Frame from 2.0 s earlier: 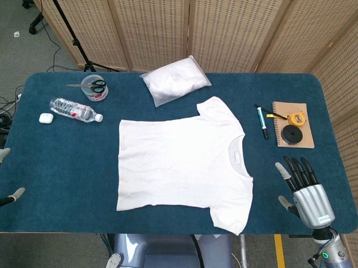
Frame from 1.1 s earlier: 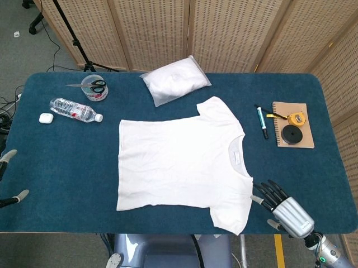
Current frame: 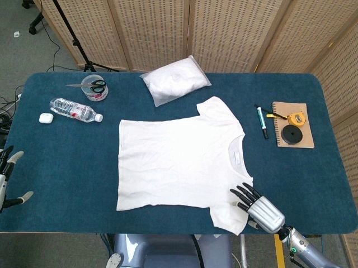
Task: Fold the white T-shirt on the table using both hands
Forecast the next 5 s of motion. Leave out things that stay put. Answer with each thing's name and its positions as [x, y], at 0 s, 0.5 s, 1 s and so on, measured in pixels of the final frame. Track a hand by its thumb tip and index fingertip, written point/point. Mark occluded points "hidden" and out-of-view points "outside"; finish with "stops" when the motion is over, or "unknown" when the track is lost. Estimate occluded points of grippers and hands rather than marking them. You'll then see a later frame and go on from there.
left robot hand: [32, 192]/[23, 152] [32, 192]/[23, 152] [33, 192]/[23, 152] [50, 197]/[48, 160] [92, 209]/[101, 187] [109, 210]/[118, 194] [117, 209]/[125, 195] [122, 206]/[128, 197] [123, 203]/[125, 200] [119, 204]/[122, 201] [113, 211]/[116, 209]
right robot hand: [249, 222]/[233, 203] [241, 221]/[227, 202] [237, 216]/[225, 201] [236, 214]/[231, 210] [237, 214]/[233, 210] [237, 213]/[233, 209] [238, 213]/[234, 209] [238, 213]/[234, 209] [238, 214]/[234, 210] [235, 218]/[230, 214] [229, 229]/[224, 225]

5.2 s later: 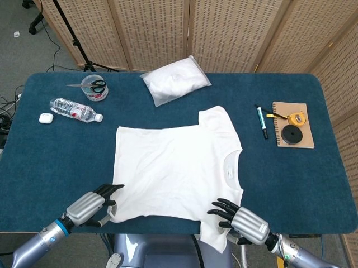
white T-shirt: [182, 174] [181, 185] [180, 173] [176, 160] [176, 156] [177, 155] [178, 154] [179, 152] stops
left robot hand: [110, 216]/[113, 214] [107, 229]/[110, 227] [106, 194]/[109, 192] [105, 161]/[108, 159] [109, 147]/[111, 144] [112, 146]/[113, 136] [110, 145]/[110, 117] [103, 143]/[102, 114] [98, 144]/[98, 114] [97, 147]/[99, 115] [101, 150]/[107, 122]
right robot hand: [227, 236]/[220, 232] [230, 244]/[224, 241] [232, 206]/[227, 200] [218, 165]/[214, 159] [210, 147]/[206, 141] [211, 139]/[208, 133] [215, 130]/[212, 124] [219, 124]/[217, 116] [216, 122]/[216, 105] [217, 125]/[217, 90] [241, 157]/[240, 120]

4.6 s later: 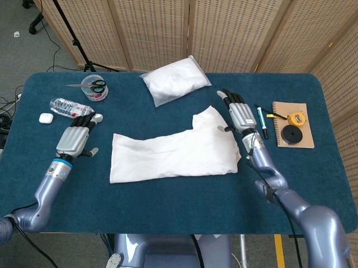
white T-shirt: [180, 151] [180, 151] [180, 151] [180, 151] [180, 151] [180, 151] [180, 151] [166, 151] [134, 151] [110, 151] [114, 150]
left robot hand: [97, 149]/[101, 116] [103, 150]/[109, 123] [111, 150]/[117, 130] [117, 148]/[121, 133] [118, 147]/[120, 136] [117, 147]/[118, 139] [116, 148]/[117, 141] [98, 147]/[99, 140] [61, 147]/[63, 141] [39, 149]/[40, 141] [68, 142]/[70, 135]
right robot hand: [218, 127]/[218, 92] [246, 165]/[246, 127] [260, 182]/[260, 143] [262, 182]/[262, 144] [262, 181]/[263, 143] [261, 181]/[262, 143] [262, 181]/[263, 142] [262, 182]/[262, 142] [261, 182]/[261, 144] [261, 182]/[261, 143] [263, 181]/[265, 142]

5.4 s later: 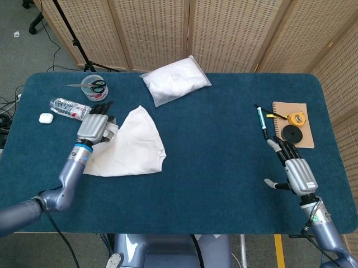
left robot hand: [112, 133]/[115, 126] [129, 130]/[133, 124] [136, 129]/[139, 122] [144, 134]/[148, 112] [130, 145]/[136, 121] [109, 151]/[117, 134] [108, 149]/[116, 136] [112, 147]/[118, 139] [121, 145]/[126, 142] [139, 153]/[146, 151] [155, 162]/[167, 154]

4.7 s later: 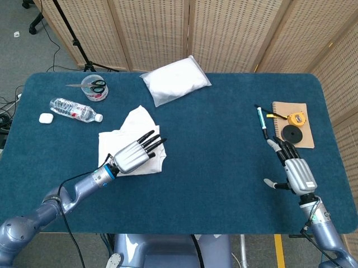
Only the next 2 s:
left robot hand: [148, 158]/[155, 156] [159, 165]/[175, 153] [159, 166]/[178, 144] [135, 150]/[142, 116] [50, 163]/[38, 125]
right robot hand: [265, 180]/[267, 140] [264, 180]/[267, 141] [265, 180]/[267, 141] [266, 180]/[268, 141] [277, 175]/[281, 136]

